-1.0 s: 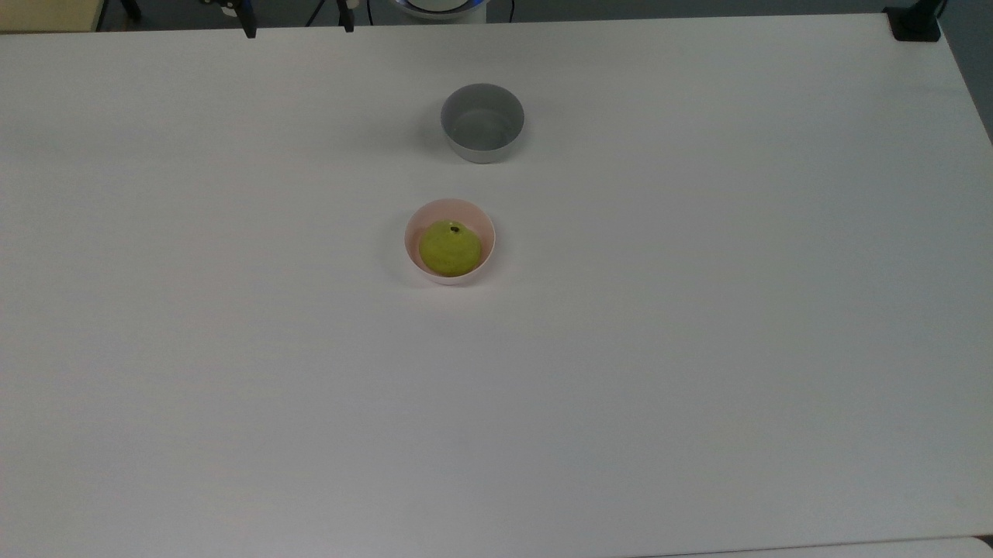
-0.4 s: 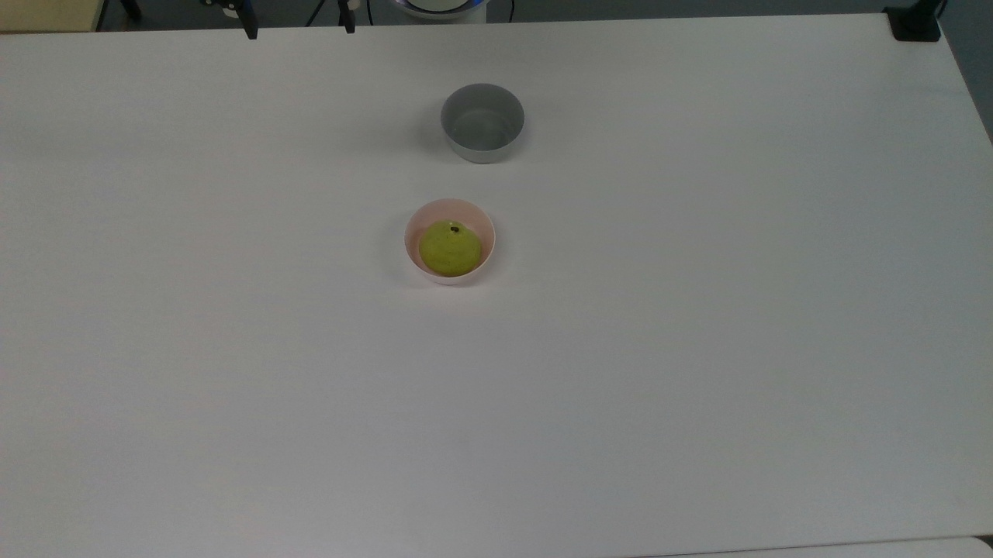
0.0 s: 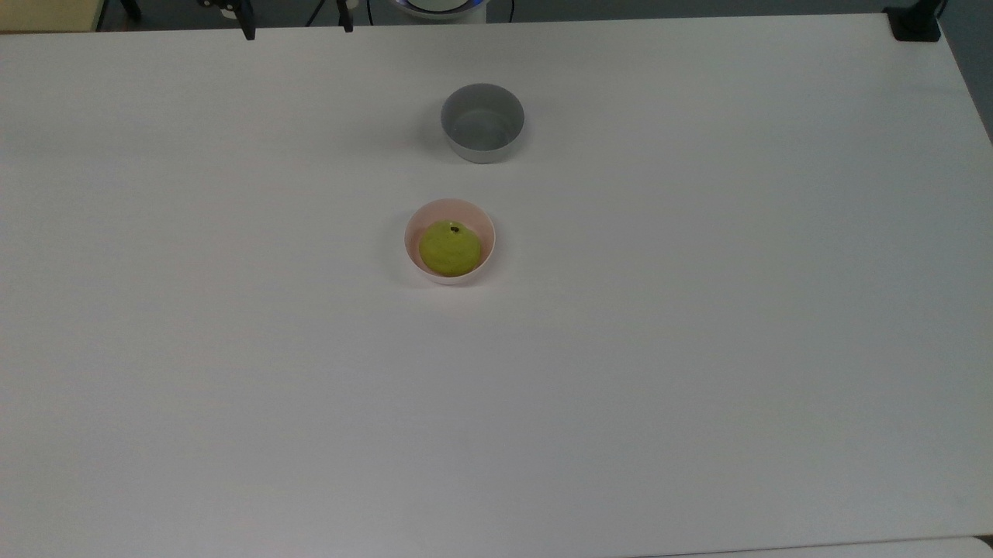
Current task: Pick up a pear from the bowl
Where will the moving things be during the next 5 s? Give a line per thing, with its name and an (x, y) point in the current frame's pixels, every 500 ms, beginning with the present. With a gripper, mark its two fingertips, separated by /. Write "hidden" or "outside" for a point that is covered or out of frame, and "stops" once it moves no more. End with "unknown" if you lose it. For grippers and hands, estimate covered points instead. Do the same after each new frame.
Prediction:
green pear: (450, 248) (450, 248) (450, 248) (450, 248) (450, 248) (450, 248) (449, 242) (442, 185) (412, 117) (311, 106) (212, 172)
gripper: (255, 33)/(344, 26) (270, 60)/(357, 39) (376, 138)/(457, 131) (415, 210)/(488, 204) (416, 238)/(485, 232) (425, 253)/(476, 248) (424, 249)/(476, 244) (418, 189)/(475, 185) (380, 112)/(443, 109) (275, 109)/(341, 96) (171, 177)/(238, 163)

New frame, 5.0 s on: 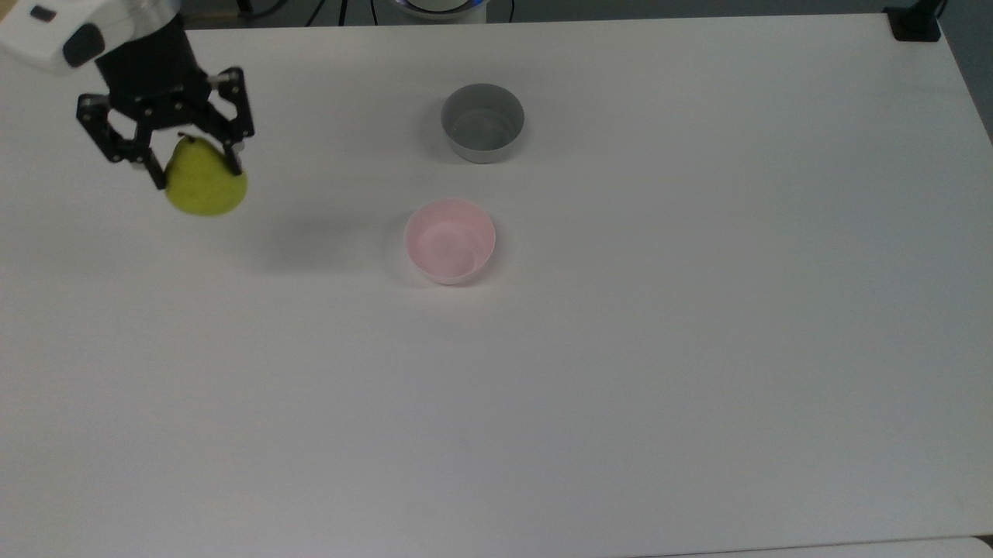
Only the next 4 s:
green pear: (205, 177) (198, 260) (213, 285) (225, 292) stops
gripper: (166, 183)/(234, 170) (164, 266)/(224, 258) (181, 289)/(238, 283) (194, 295)/(248, 289) (195, 295)/(252, 289) (169, 274)/(245, 272) (200, 160)/(283, 162) (240, 12)/(328, 13) (267, 16)/(355, 9)

